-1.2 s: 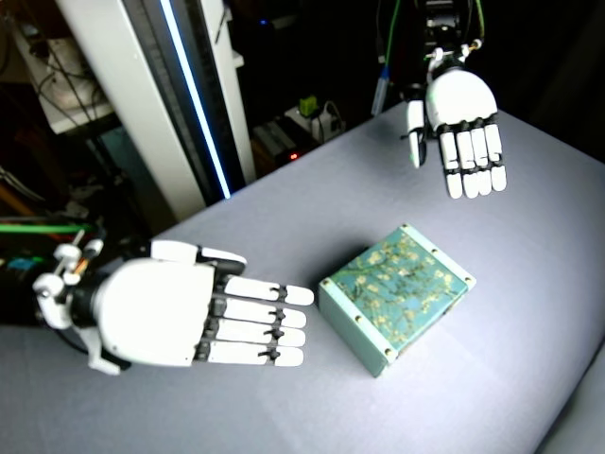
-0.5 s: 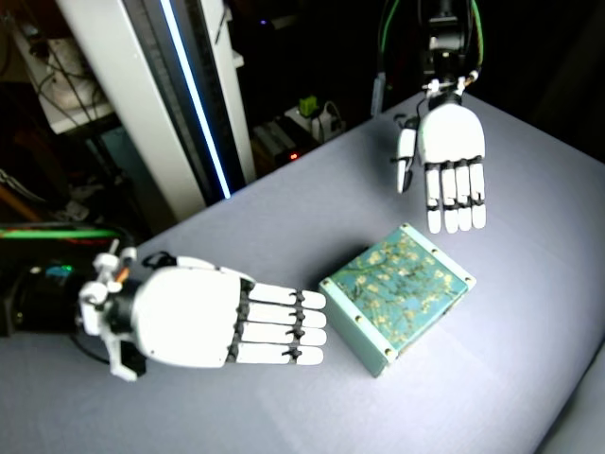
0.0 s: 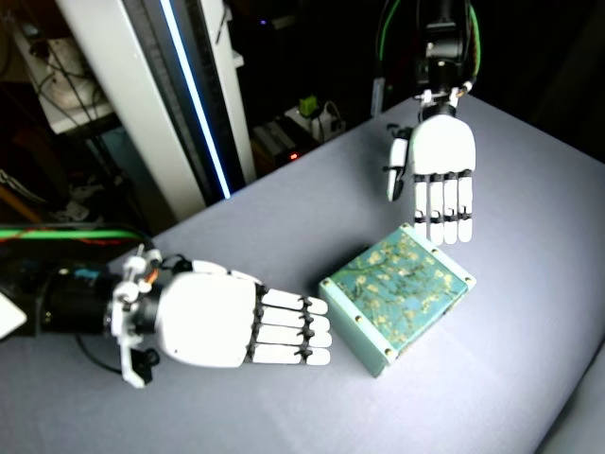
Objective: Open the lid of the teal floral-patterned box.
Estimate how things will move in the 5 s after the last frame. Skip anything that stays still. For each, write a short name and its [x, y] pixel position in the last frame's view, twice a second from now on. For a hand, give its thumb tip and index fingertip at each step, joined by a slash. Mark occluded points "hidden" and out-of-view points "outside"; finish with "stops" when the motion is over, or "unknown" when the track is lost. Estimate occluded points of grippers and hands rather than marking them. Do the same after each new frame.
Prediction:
teal floral-patterned box: [395, 298] [398, 299] [405, 299] [419, 300] [434, 301] [417, 296] [417, 296] [417, 296] [417, 296] [419, 297] [428, 300]
left robot hand: [263, 287]/[325, 307] [268, 278]/[331, 308] [275, 270]/[340, 307] [287, 263]/[355, 303] [299, 256]/[371, 300] [285, 256]/[355, 299] [266, 244]/[334, 274] [270, 246]/[336, 275] [275, 247]/[339, 277] [283, 250]/[343, 282] [292, 247]/[355, 284]
right robot hand: [392, 200]/[422, 242] [389, 203]/[423, 245] [390, 202]/[433, 244] [396, 196]/[455, 236] [402, 190]/[477, 228] [414, 201]/[481, 240] [418, 192]/[474, 232] [415, 203]/[463, 244] [410, 211]/[453, 252] [400, 205]/[448, 247] [401, 201]/[457, 245]

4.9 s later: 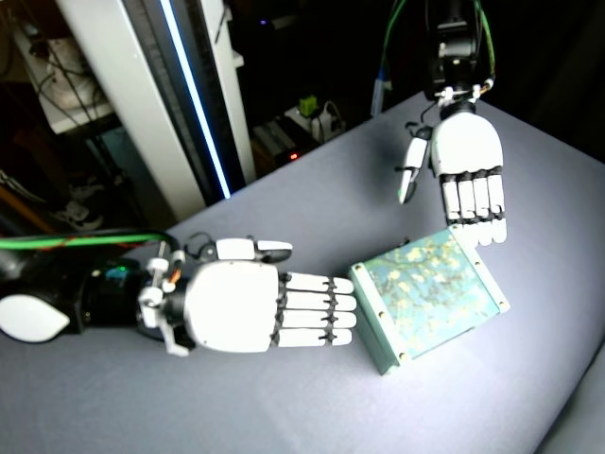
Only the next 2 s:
teal floral-patterned box: [425, 299] [438, 302] [445, 307] [449, 313] [454, 318]
left robot hand: [290, 250]/[352, 287] [300, 238]/[367, 272] [301, 232]/[370, 267] [295, 230]/[365, 266] [289, 228]/[360, 266]
right robot hand: [403, 201]/[458, 244] [395, 201]/[457, 247] [396, 203]/[461, 250] [402, 205]/[469, 252] [409, 208]/[477, 254]

